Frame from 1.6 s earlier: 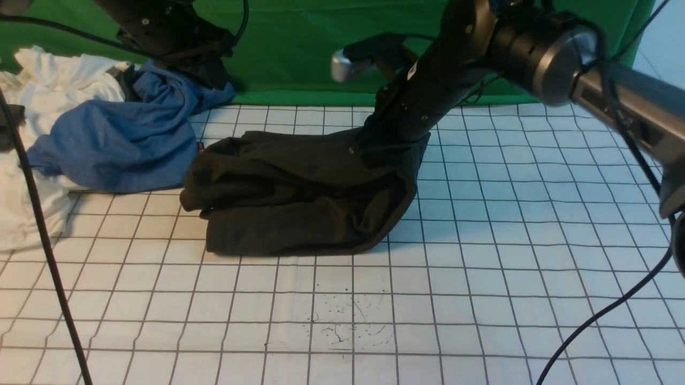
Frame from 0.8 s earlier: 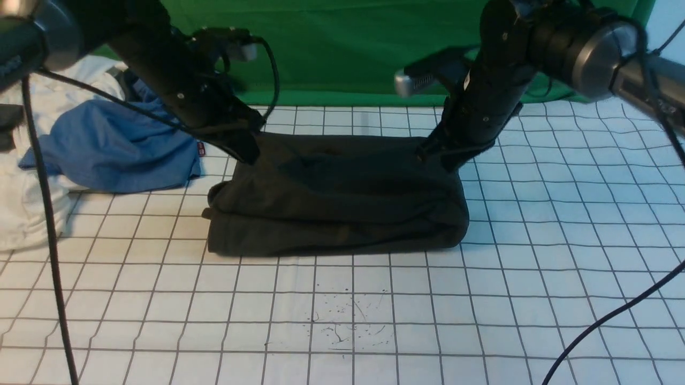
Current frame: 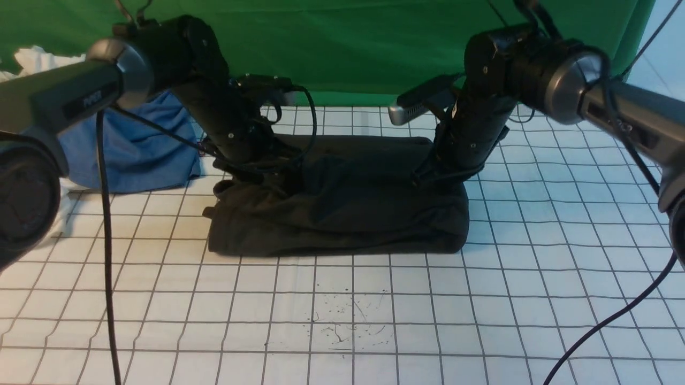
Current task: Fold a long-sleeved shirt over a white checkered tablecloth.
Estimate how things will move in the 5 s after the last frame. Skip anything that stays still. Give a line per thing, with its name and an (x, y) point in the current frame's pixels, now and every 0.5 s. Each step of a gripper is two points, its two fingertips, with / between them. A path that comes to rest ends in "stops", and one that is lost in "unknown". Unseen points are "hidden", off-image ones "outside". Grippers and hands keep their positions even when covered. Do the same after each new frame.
robot's left gripper: (263, 186)/(299, 197) (258, 151)/(285, 157) (284, 178)/(289, 179) (256, 124)/(257, 124) (234, 152)/(249, 154) (217, 87)/(249, 91) (242, 139)/(242, 139) (283, 154)/(283, 154) (236, 238)/(236, 238) (184, 88)/(184, 89) (90, 233)/(91, 233)
robot's right gripper: (414, 176)/(414, 176) (414, 182)/(415, 182) (414, 182)/(415, 181) (412, 179)/(413, 179) (410, 178)/(411, 177) (384, 138)/(385, 138) (315, 215)/(316, 215) (372, 119)/(373, 118) (431, 105)/(432, 104) outside outside

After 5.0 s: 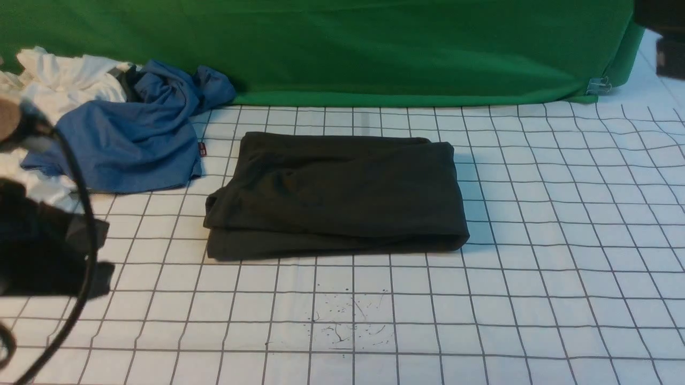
robot's left gripper: (95, 226)/(96, 226) outside outside outside outside outside outside outside outside outside outside

